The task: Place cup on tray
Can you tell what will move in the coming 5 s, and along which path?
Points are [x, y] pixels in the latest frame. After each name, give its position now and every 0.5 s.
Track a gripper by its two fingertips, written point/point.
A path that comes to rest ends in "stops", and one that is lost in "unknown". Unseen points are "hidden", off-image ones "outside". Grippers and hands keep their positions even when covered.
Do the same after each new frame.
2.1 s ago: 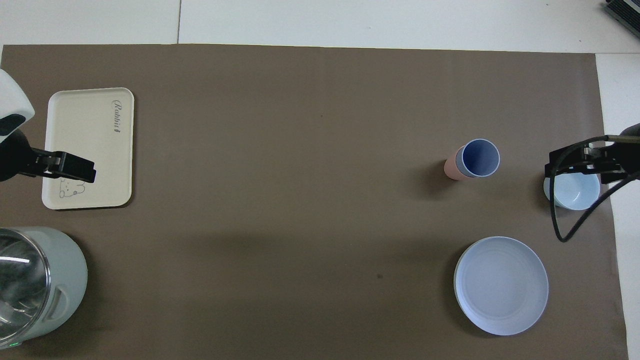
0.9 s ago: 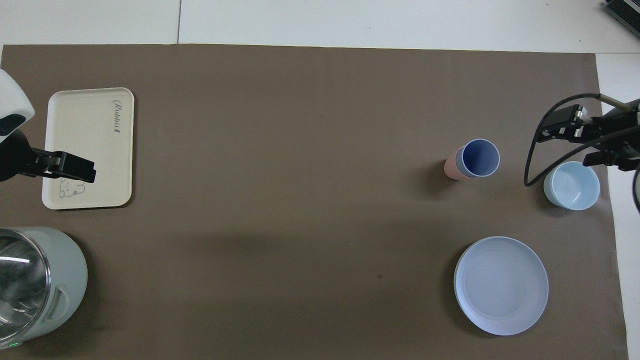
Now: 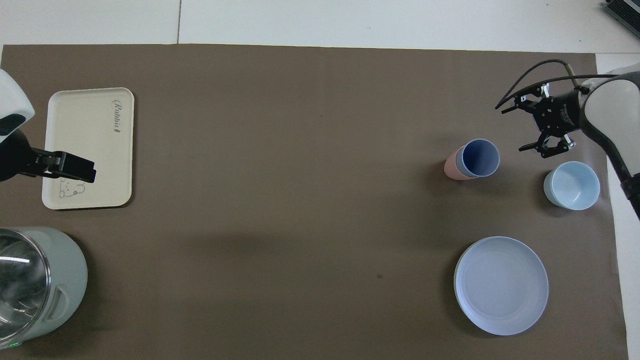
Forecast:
blue cup: [474, 160] [474, 160] [470, 161] [465, 162] [433, 173] [405, 168] [364, 152] [326, 142] [310, 142] [311, 140] [283, 129]
pink cup: [464, 164] [464, 164] [462, 164] [459, 165] [434, 174] [410, 171] [372, 157] [336, 150] [321, 151] stops
robot's left gripper: [88, 175]/[34, 171] [88, 175]/[34, 171] [88, 175]/[34, 171] [88, 175]/[34, 171] [88, 175]/[34, 171] [88, 175]/[34, 171] [95, 176]/[40, 170] [208, 144]/[159, 159] [271, 133]/[239, 149] [303, 139]/[283, 150] [286, 142]/[284, 144]
robot's right gripper: [521, 146]/[505, 112] [487, 163]/[475, 131] [468, 178]/[457, 146] [459, 184]/[449, 152] [430, 186]/[423, 160] [408, 188]/[402, 160] [364, 177]/[362, 147] [316, 171]/[322, 139] [310, 174]/[316, 142] stops

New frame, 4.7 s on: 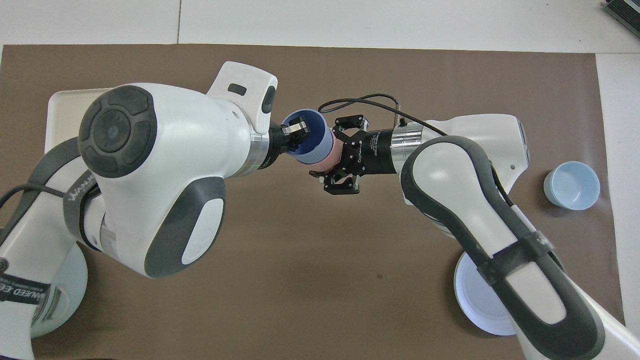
blue cup: [311, 139] [258, 121] [175, 112] [81, 114] [68, 118] [75, 127] [81, 133] stops
pink cup: [321, 149] [322, 145] [343, 142] [399, 146] [434, 157] [436, 161] [426, 162] [420, 164] [421, 163] [428, 160] [431, 161]
robot's left gripper: [292, 142]/[288, 144] [275, 137]/[272, 139] [147, 104]/[144, 106] [61, 124]/[58, 125] [37, 115]/[35, 116] [62, 132]/[58, 133] [44, 119]/[6, 124] [55, 143]/[3, 135] [78, 157]/[24, 144] [74, 182]/[17, 169] [66, 184]/[9, 177]
robot's right gripper: [311, 172]/[317, 140] [309, 173]/[315, 140] [332, 164]/[337, 132] [397, 166]/[397, 134] [423, 177]/[422, 147] [425, 178]/[425, 150] [415, 176]/[415, 149] [410, 178]/[411, 152] [410, 177]/[412, 151] [413, 175]/[414, 150] [416, 177]/[417, 152]

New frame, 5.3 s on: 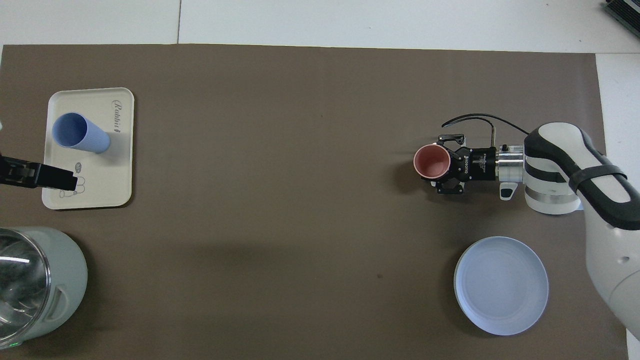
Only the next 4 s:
pink cup: [432, 162] [437, 161] [444, 159] stops
robot's right gripper: [420, 176]/[420, 152] [425, 179]/[425, 150] [430, 181]/[430, 149] [455, 184]/[450, 150] [525, 175]/[499, 149] [557, 172]/[517, 159] [615, 167]/[562, 160] [624, 161]/[568, 155] [615, 163]/[559, 160]

